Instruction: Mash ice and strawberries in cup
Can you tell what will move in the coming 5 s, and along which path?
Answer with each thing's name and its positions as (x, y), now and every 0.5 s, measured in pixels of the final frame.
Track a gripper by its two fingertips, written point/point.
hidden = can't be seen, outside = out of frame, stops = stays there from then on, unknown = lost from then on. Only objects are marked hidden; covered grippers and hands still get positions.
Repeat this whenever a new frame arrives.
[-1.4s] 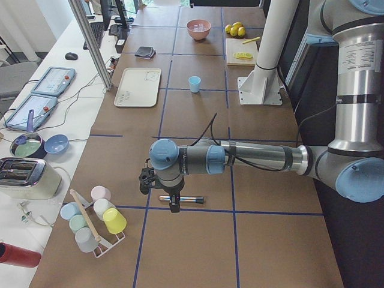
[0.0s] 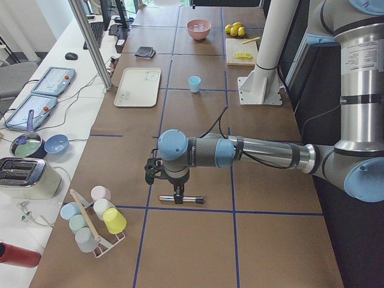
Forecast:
robot's left gripper: (180, 199)/(181, 178) (183, 194)/(183, 172) (182, 192)/(183, 170) (181, 191)/(183, 170) (182, 191)/(183, 169) (182, 190)/(183, 168) (182, 189)/(184, 168) (182, 187)/(184, 166) stops
robot's right gripper: (193, 9)/(192, 5) (194, 16)/(195, 12) (196, 24)/(199, 20) (197, 28)/(201, 24) (198, 30)/(201, 26) (199, 31)/(202, 27) (200, 30)/(201, 29) (199, 25)/(200, 24) (194, 35)/(196, 34) (192, 60)/(194, 59) (193, 75)/(194, 74)

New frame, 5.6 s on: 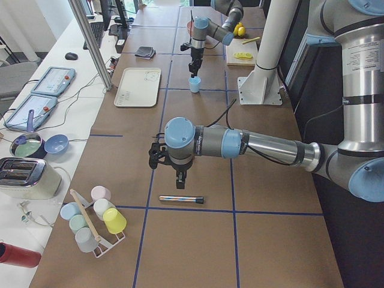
robot's right gripper: (193, 78)/(196, 76) (190, 71)/(196, 68) (187, 44)/(191, 40) (195, 22)/(196, 17) (197, 21)/(197, 16) (197, 27)/(197, 22) (197, 29)/(197, 24) (197, 29)/(196, 27) (195, 28)/(195, 26) (188, 34)/(188, 33) (190, 57)/(192, 56)

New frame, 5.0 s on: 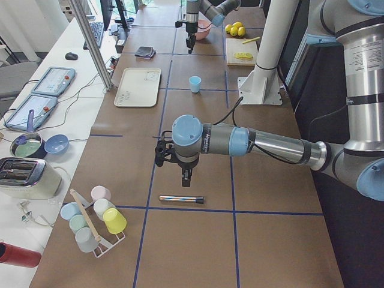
robot's left gripper: (187, 182)/(189, 160) (187, 182)/(189, 160) (187, 180)/(189, 159) (187, 179)/(189, 158) (187, 179)/(189, 157) (187, 178)/(189, 157) (187, 177)/(189, 156) (187, 176)/(189, 155) stops
robot's right gripper: (190, 57)/(192, 56) (192, 72)/(194, 71) (193, 77)/(195, 76) (191, 78)/(195, 74) (187, 55)/(192, 52) (192, 30)/(195, 27) (198, 25)/(200, 20) (197, 26)/(200, 20) (198, 27)/(200, 22) stops

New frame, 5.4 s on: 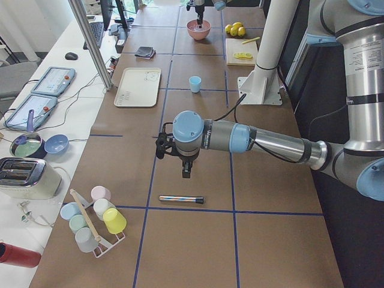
robot's left gripper: (187, 172)/(190, 151) (187, 172)/(190, 151) (187, 171)/(190, 150) (187, 170)/(190, 149) (187, 169)/(190, 148) (187, 169)/(190, 148) (187, 169)/(190, 148) (187, 163)/(190, 143) (191, 153)/(193, 135) (194, 151)/(197, 137) (189, 157)/(193, 144)
robot's right gripper: (200, 28)/(201, 25) (201, 28)/(201, 26) (194, 26)/(195, 24) (187, 35)/(188, 34) (190, 58)/(191, 58) (194, 75)/(195, 74) (193, 78)/(197, 75) (185, 55)/(191, 52) (181, 24)/(184, 21) (186, 7)/(187, 2) (186, 4)/outside

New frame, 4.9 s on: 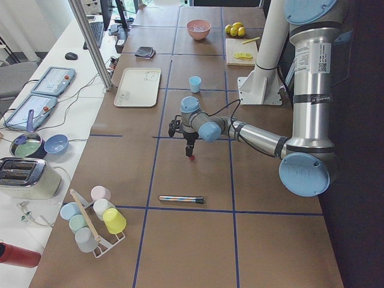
red strawberry: (192, 158) (192, 158) (192, 158) (192, 157) (192, 153) (191, 150) hidden hidden hidden hidden hidden
robot's left gripper: (190, 156)/(193, 142) (189, 161)/(192, 147) (191, 161)/(194, 148) (190, 162)/(193, 149) (191, 159)/(193, 152) (189, 146)/(190, 142) (193, 99)/(193, 94) (205, 77)/(204, 72) (201, 76)/(201, 72) (196, 77)/(196, 73) (195, 78)/(195, 73)

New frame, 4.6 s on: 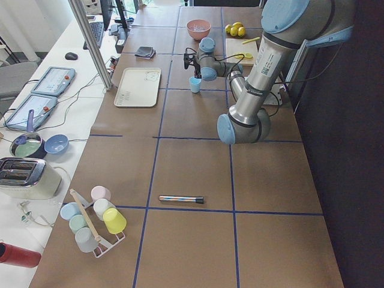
robot's left gripper: (196, 77)/(196, 73) (195, 79)/(195, 73) (193, 82)/(192, 69) (182, 106)/(182, 94) (168, 142)/(172, 129) (157, 186)/(162, 169) (155, 200)/(158, 183) (157, 204)/(161, 187) (161, 203)/(164, 186) (164, 204)/(166, 189) (166, 200)/(166, 195)

